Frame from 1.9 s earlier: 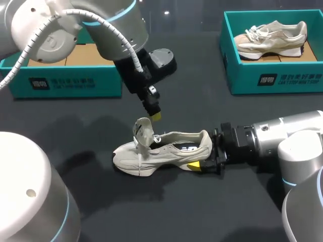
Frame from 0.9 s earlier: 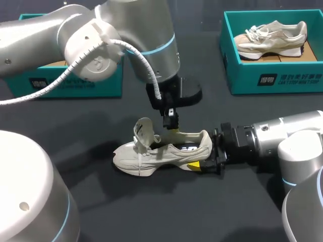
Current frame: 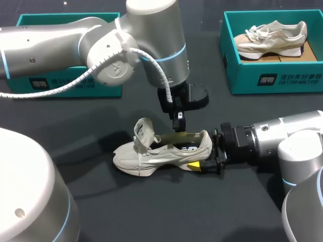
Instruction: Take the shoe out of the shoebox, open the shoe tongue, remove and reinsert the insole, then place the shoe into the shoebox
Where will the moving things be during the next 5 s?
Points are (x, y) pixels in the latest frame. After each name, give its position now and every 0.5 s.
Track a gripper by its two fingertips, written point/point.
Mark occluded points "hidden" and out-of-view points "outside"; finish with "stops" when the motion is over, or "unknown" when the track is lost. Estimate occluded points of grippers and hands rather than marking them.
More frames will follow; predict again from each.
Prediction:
blue and black insole: (164, 154) (164, 154) (164, 154) (164, 155) (164, 155) (164, 155) (164, 153) (164, 151) (164, 147) (168, 143) (170, 142)
robot's left gripper: (183, 135)/(183, 135) (181, 146)/(181, 146) (176, 154)/(176, 154) (169, 158)/(169, 159) (170, 155)/(171, 164) (170, 154)/(170, 162) (170, 153)/(170, 153) (169, 147)/(169, 148) (165, 143)/(165, 144) (171, 134)/(171, 134) (181, 128)/(183, 137)

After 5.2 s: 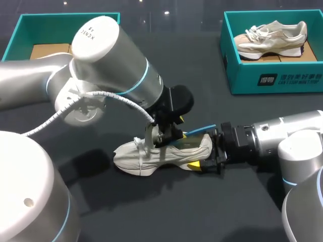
blue and black insole: (171, 143) (171, 143) (171, 143) (171, 143) (172, 142) (179, 134) (195, 115) (199, 96) (203, 76) (198, 69) (190, 60)
robot's left gripper: (181, 125)/(183, 137) (181, 127)/(186, 146) (187, 129)/(191, 144) (188, 133)/(192, 146) (190, 135)/(192, 140) (199, 128)/(199, 129) (217, 110)/(218, 111) (227, 82)/(228, 84) (218, 77)/(219, 79) (211, 58)/(211, 59) (207, 48)/(207, 49)

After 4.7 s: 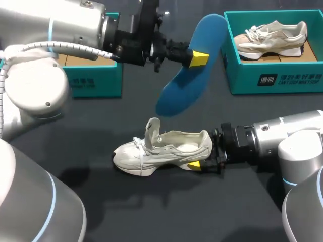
blue and black insole: (192, 69) (189, 59) (183, 63) (171, 60) (166, 65) stops
robot's left gripper: (207, 59)/(208, 60) (201, 46)/(201, 47) (196, 43)/(197, 44) (184, 42)/(185, 43) (177, 47)/(177, 48) stops
robot's right gripper: (188, 166)/(187, 145) (188, 166)/(187, 145) (188, 166)/(187, 145) (188, 166)/(187, 145) (188, 165)/(187, 145) (194, 167)/(194, 145) (202, 157)/(202, 136) (203, 153)/(204, 130) (202, 149)/(205, 128) (199, 147)/(204, 126) (199, 146)/(204, 126)

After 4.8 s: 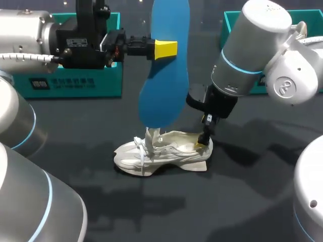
white sneaker: (163, 153) (163, 153) (163, 153) (163, 153) (163, 153) (163, 153) (161, 151) (165, 143) (172, 138) (175, 138) (179, 136)
robot's right gripper: (199, 147)/(203, 126) (195, 144)/(202, 124) (187, 143)/(194, 122) (179, 139)/(186, 119) (175, 148)/(181, 129) (177, 151)/(181, 137) (177, 145)/(177, 145) (180, 140)/(180, 140) (187, 139)/(187, 138) (187, 143)/(188, 143) (190, 143)/(190, 143)

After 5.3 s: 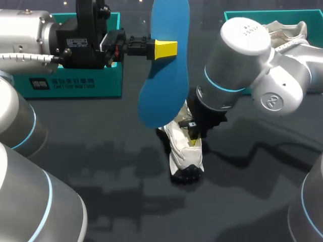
blue and black insole: (166, 65) (166, 65) (166, 65) (166, 65) (166, 65) (166, 65) (161, 45) (167, 33) (176, 38) (173, 44) (178, 52)
robot's left gripper: (177, 47)/(177, 48) (177, 47)/(177, 48) (177, 47)/(177, 48) (177, 47)/(177, 48) (177, 47)/(177, 48) (177, 47)/(177, 48) (170, 27)/(170, 29) (177, 29)/(177, 31) (184, 42)/(183, 44) (186, 54)/(186, 56) (194, 62)/(194, 63)
robot's right gripper: (192, 142)/(193, 142) (196, 142)/(197, 142) (196, 146)/(197, 146) (188, 144)/(199, 144) (191, 135)/(214, 136) (194, 119)/(215, 124) (212, 110)/(225, 122) (223, 98)/(227, 114) (231, 75)/(229, 95) (233, 63)/(229, 86) (234, 58)/(228, 81)

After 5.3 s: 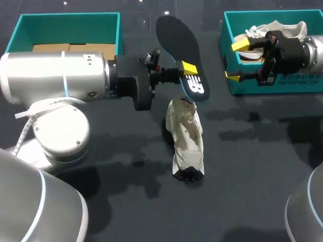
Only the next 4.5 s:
blue and black insole: (183, 57) (190, 59) (198, 62) (202, 61) (205, 61) (206, 60) (206, 63) (205, 69) (202, 74) (198, 81)
robot's left gripper: (196, 73)/(196, 74) (201, 73)/(201, 74) (210, 75)/(209, 76) (213, 73)/(213, 74) (216, 75)/(216, 76) (217, 75)/(216, 77) (211, 69)/(208, 78) (190, 59)/(180, 80) (183, 46)/(173, 71) (185, 33)/(164, 55)
robot's right gripper: (231, 49)/(225, 72) (223, 44)/(218, 67) (206, 44)/(203, 66) (203, 53)/(201, 68) (200, 59)/(200, 66) (201, 62)/(201, 63) (201, 64)/(201, 65) (200, 70)/(200, 72) (197, 74)/(197, 76) (192, 82)/(192, 83)

